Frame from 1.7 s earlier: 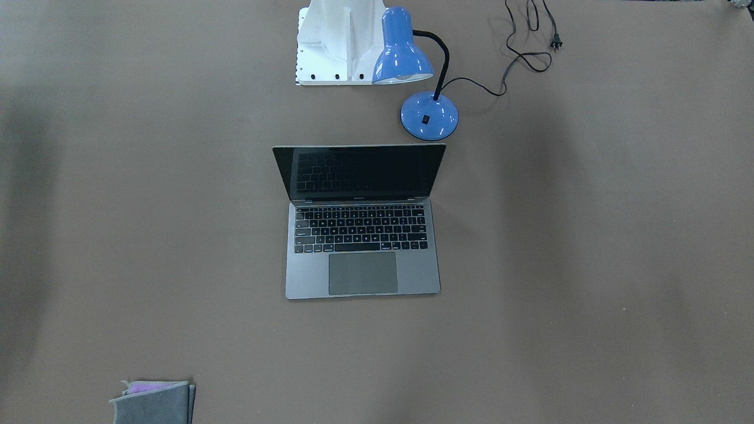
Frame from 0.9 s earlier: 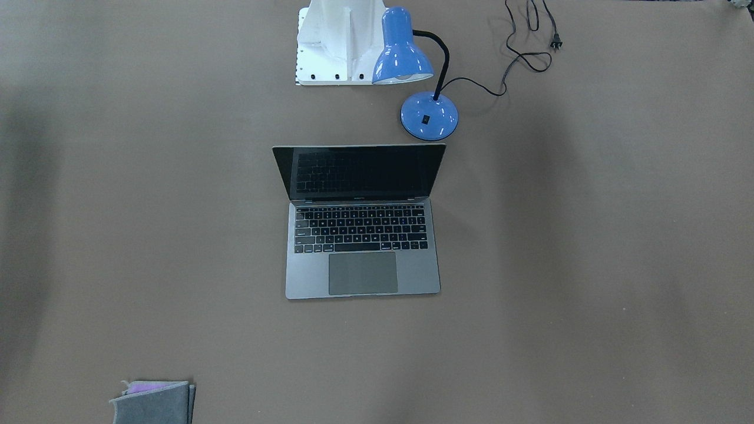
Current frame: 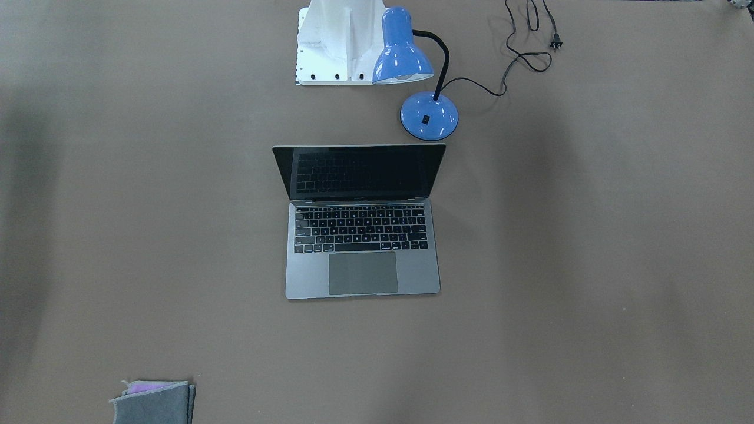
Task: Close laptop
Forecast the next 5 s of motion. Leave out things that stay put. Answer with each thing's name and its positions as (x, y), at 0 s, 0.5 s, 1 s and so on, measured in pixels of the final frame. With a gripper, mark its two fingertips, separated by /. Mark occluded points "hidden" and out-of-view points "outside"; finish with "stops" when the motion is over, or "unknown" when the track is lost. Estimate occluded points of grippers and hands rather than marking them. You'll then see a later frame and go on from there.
robot's left gripper: outside outside outside outside outside/(742, 213) (638, 218)/(601, 220) (573, 194)/(542, 196) (500, 156)/(497, 156) (453, 138)/(453, 138) (440, 132)/(440, 132) (429, 130)/(429, 130)
robot's right gripper: outside outside outside outside outside (38, 255)/outside (134, 230)/(104, 233) (211, 160)/(211, 160) (262, 124)/(262, 124) (285, 115)/(285, 115) (292, 116)/(292, 116)

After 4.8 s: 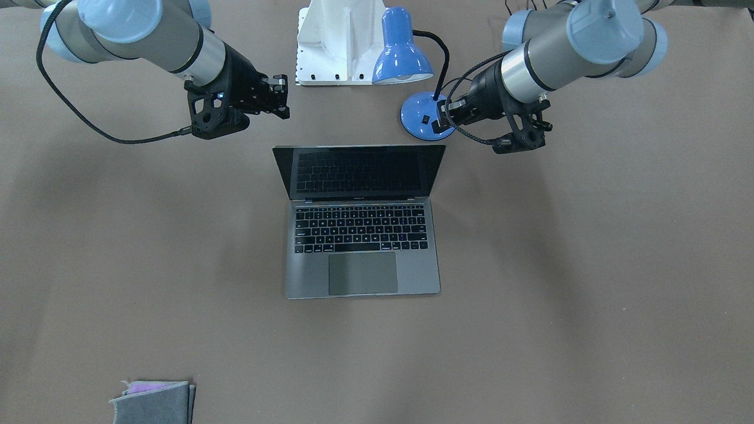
silver laptop: (360, 221) (360, 221) (360, 221) (360, 221) (361, 223) (362, 232) (362, 238) (363, 244) stops
robot's left gripper: (433, 130)/(433, 130) (422, 129)/(422, 129) (414, 133)/(414, 133) (410, 140)/(410, 140) (398, 151)/(398, 151) (392, 173)/(392, 173) (385, 208)/(385, 208) (390, 231)/(390, 231) (396, 252)/(396, 252) (396, 262)/(396, 262) (387, 257)/(387, 257)
robot's right gripper: (290, 114)/(290, 114) (294, 120)/(294, 120) (300, 131)/(300, 131) (307, 144)/(307, 144) (318, 158)/(318, 158) (326, 180)/(326, 180) (333, 207)/(333, 207) (339, 239)/(339, 239) (334, 259)/(334, 259) (335, 268)/(335, 268) (338, 272)/(338, 272)

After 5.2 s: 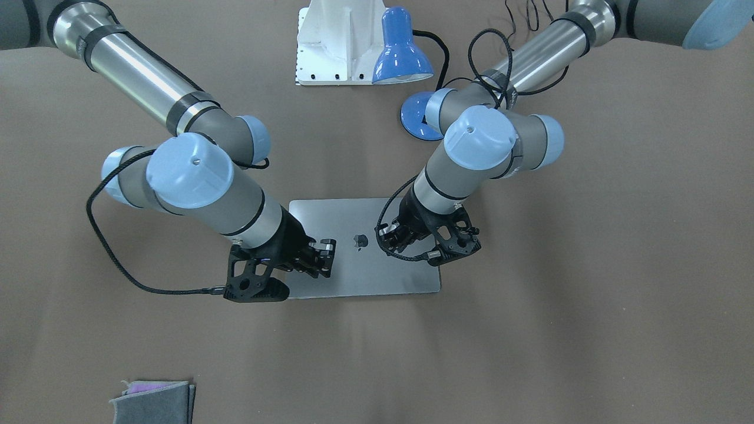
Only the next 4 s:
robot's left gripper: (395, 249)/(389, 251) (494, 226)/(455, 238) (633, 195)/(583, 207) (746, 175)/(696, 183) outside/(744, 164) outside outside outside outside
robot's right gripper: (329, 271)/(320, 272) (256, 251)/(212, 253) (125, 234)/(70, 239) outside outside outside outside outside outside

